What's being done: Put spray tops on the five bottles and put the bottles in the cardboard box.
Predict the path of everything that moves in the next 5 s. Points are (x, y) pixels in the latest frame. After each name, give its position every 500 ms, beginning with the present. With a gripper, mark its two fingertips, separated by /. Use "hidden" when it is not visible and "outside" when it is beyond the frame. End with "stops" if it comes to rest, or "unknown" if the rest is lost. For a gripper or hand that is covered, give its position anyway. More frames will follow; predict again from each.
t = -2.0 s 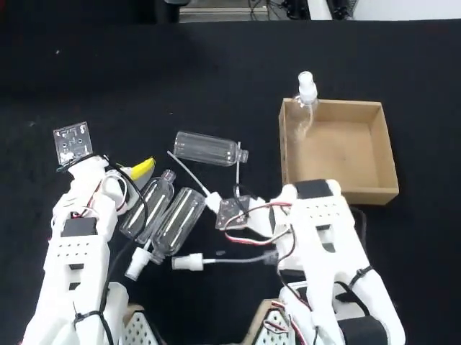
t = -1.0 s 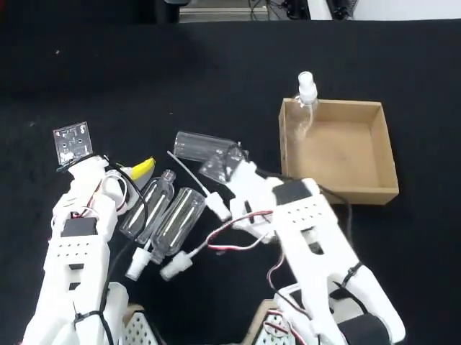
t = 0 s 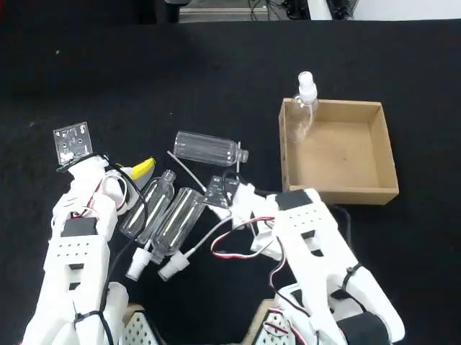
clear plastic bottle: (256, 226) (249, 214) (255, 196) (261, 182) stops
white spray top with tube: (188, 254) (191, 241) (208, 198) (204, 173) (198, 173) stops
left gripper: (105, 158)/(154, 160) (98, 157)/(148, 161) (92, 161)/(144, 168) (108, 170)/(157, 185) (104, 172)/(153, 186) (108, 200)/(152, 215) (125, 250)/(162, 272) (122, 241)/(159, 261) (114, 231)/(152, 252) (117, 251)/(151, 272) (120, 262)/(140, 272)
right gripper: (246, 236)/(268, 218) (237, 222)/(260, 206) (243, 202)/(267, 185) (249, 188)/(273, 170) stops

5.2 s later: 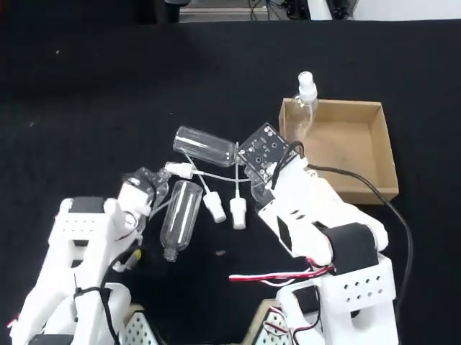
clear plastic bottle: (262, 184) (262, 184) (230, 195) (218, 200) stops
white spray top with tube: (134, 241) (88, 200) (62, 203) (54, 219) (55, 229) (55, 229) (55, 229) (60, 238) (39, 230) (25, 219) (37, 231)
left gripper: (118, 263)/(130, 267) (68, 229)/(78, 232) (42, 233)/(52, 237) (16, 225)/(45, 234) (9, 221)/(61, 220) (12, 230)/(61, 216) (14, 243)/(48, 222) (21, 250)/(41, 233) (13, 232)/(26, 221) (11, 214)/(50, 211) (20, 221)/(80, 220)
right gripper: (251, 190)/(274, 172) (251, 190)/(274, 172) (218, 201)/(241, 183) (206, 206)/(229, 187) stops

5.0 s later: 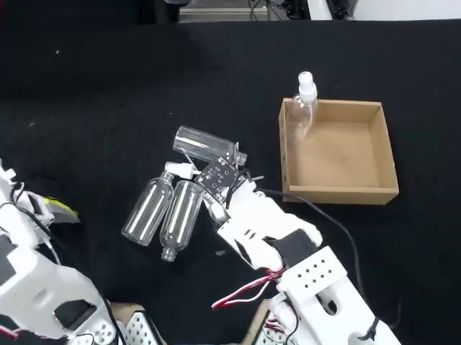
clear plastic bottle: (218, 200) (220, 194) (222, 189) (225, 171) stops
white spray top with tube: (37, 231) (29, 218) (20, 205) (81, 83) (174, 69) (218, 75) (219, 97) (218, 116) (219, 132) (220, 148) (221, 151)
left gripper: (20, 221)/(80, 220) (16, 192)/(55, 189) (12, 162)/(30, 157) (66, 55)/(94, 55) (165, 35)/(197, 41) (215, 41)/(246, 49) (218, 71)/(247, 80) (209, 91)/(245, 100) (198, 101)/(247, 111) (187, 112)/(250, 121) (167, 103)/(230, 112)
right gripper: (206, 206)/(229, 187) (205, 200)/(230, 181) (204, 194)/(230, 176) (200, 166)/(232, 146) stops

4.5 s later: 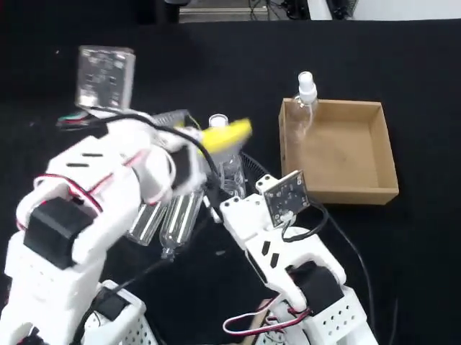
clear plastic bottle: (225, 172) (225, 172) (252, 170) (318, 165) (416, 150) hidden hidden hidden hidden hidden hidden
white spray top with tube: (220, 148) (221, 151) (249, 147) (319, 134) (425, 121) hidden hidden hidden hidden hidden hidden
left gripper: (187, 112)/(250, 121) (167, 103)/(230, 112) (139, 110)/(200, 118) (101, 142)/(156, 149) (107, 160)/(158, 164) (108, 166)/(158, 170) stops
right gripper: (200, 167)/(233, 148) (200, 167)/(233, 148) (227, 162)/(262, 146) (296, 147)/(337, 140) (398, 139)/(437, 144) outside outside outside outside outside outside

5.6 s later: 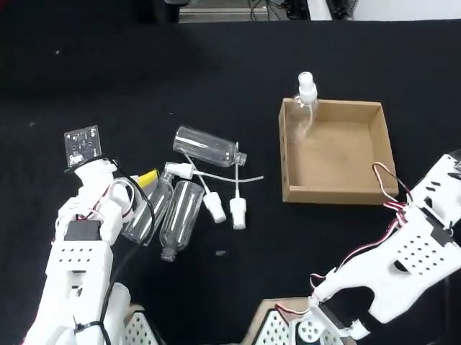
white spray top with tube: hidden hidden hidden hidden hidden hidden hidden hidden hidden (391, 84) (383, 89)

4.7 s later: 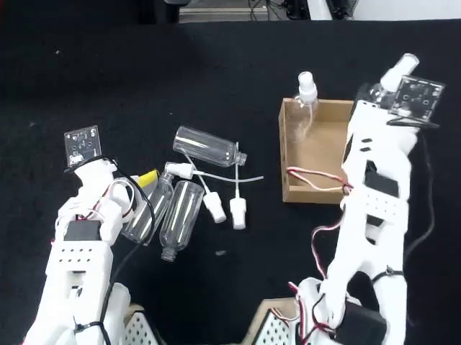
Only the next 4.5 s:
clear plastic bottle: (376, 106) (364, 115) (360, 115) (360, 112) (362, 110) (362, 110) (363, 109) (366, 110) (368, 113) (370, 115)
white spray top with tube: (391, 84) (378, 92) (373, 93) (373, 89) (375, 88) (375, 88) (377, 88) (380, 90) (384, 94) (388, 97)
right gripper: (364, 85)/(398, 92) (354, 94)/(386, 100) (351, 95)/(382, 101) (352, 91)/(383, 97) (352, 89)/(384, 95) (352, 89)/(385, 95) (352, 89)/(390, 96) (353, 91)/(394, 99) (354, 93)/(398, 103) (355, 96)/(402, 106)

